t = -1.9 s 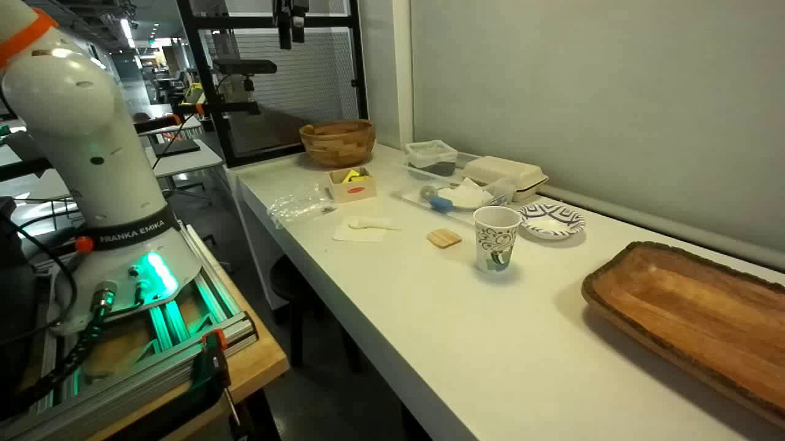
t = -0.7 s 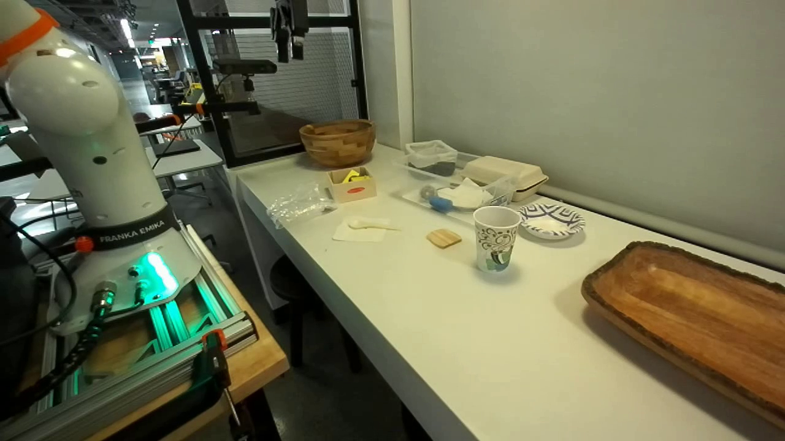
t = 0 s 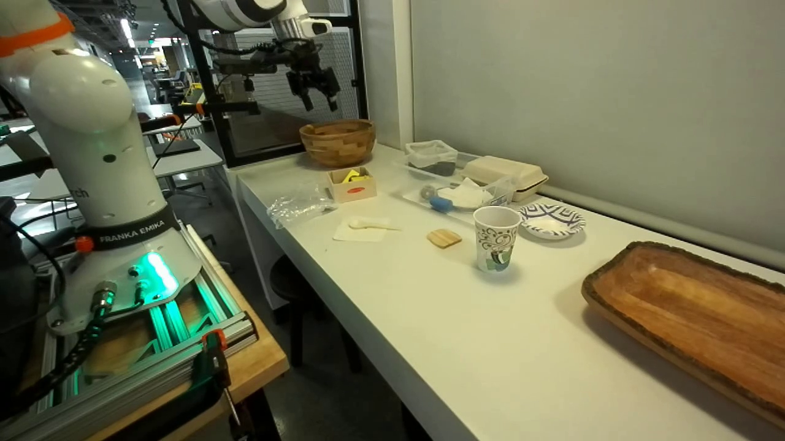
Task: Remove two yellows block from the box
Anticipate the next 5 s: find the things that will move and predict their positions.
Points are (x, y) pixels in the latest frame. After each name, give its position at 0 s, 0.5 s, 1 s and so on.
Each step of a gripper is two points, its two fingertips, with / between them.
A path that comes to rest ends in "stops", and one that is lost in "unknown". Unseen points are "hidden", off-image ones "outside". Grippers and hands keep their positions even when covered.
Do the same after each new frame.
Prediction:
gripper: (334, 110)/(311, 110) (339, 134)/(316, 133) (338, 139)/(314, 136) (348, 156)/(321, 150) (354, 166)/(327, 160) (358, 169)/(333, 163) (359, 169)/(339, 165) (360, 170)/(339, 166) (361, 173)/(341, 169) (363, 175)/(344, 171) (354, 174)/(344, 172)

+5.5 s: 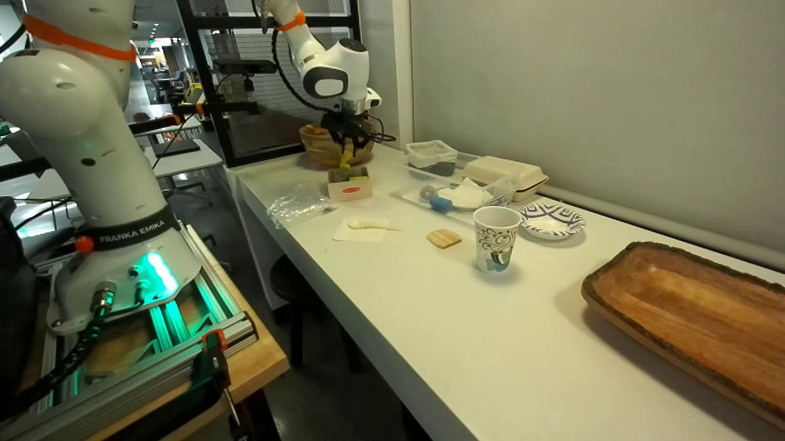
yellow arch block: (347, 160) (360, 145) (368, 160) (365, 175) (361, 184) (365, 197) (368, 206) stops
gripper: (354, 156)/(345, 154) (368, 135)/(359, 133) (382, 152)/(373, 151) (373, 171)/(365, 169) (375, 180)/(368, 177) (378, 193)/(372, 189) (382, 201)/(374, 195) (372, 184)/(360, 171) (365, 166)/(352, 154) (363, 168)/(355, 161) (363, 174)/(356, 168)

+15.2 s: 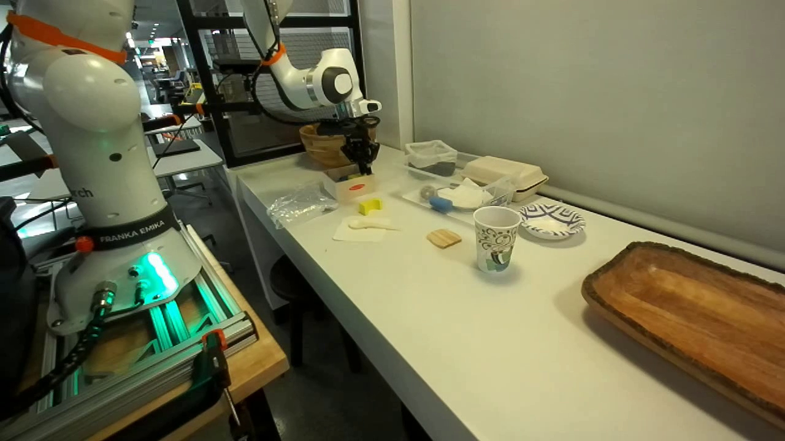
gripper: (369, 173)/(364, 173) (368, 173)/(362, 173) (366, 172)/(362, 172) (364, 172)/(357, 172) (362, 171)/(353, 171) (359, 171)/(349, 171) (357, 171)/(343, 171) (353, 170)/(335, 170) (351, 172)/(336, 171) (351, 173)/(341, 173) (352, 172)/(344, 172)

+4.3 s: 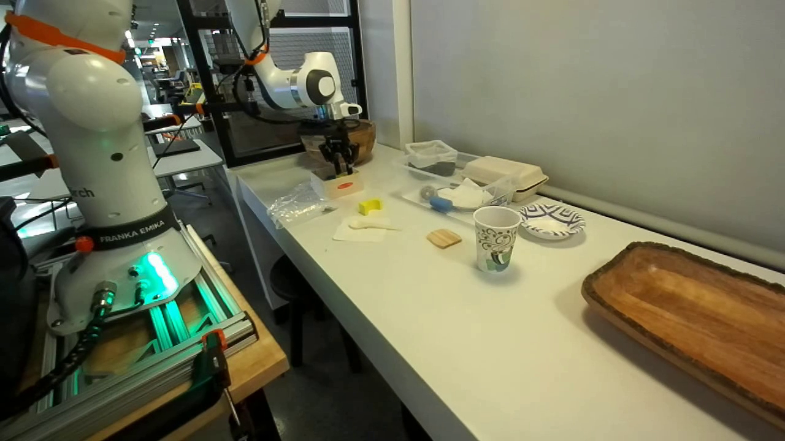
yellow rectangular block: (347, 176) (348, 176) (349, 176) (350, 176) (352, 172) (354, 160) (362, 147) (376, 147) (381, 163) (386, 176) (390, 189)
gripper: (351, 173)/(340, 173) (351, 173)/(341, 172) (352, 172)/(345, 172) (351, 172)/(349, 172) (351, 170)/(350, 170) (350, 153)/(349, 153) (358, 136)/(357, 136) (374, 138)/(373, 138) (377, 155)/(377, 155) (383, 171)/(383, 170) (384, 183)/(384, 182)

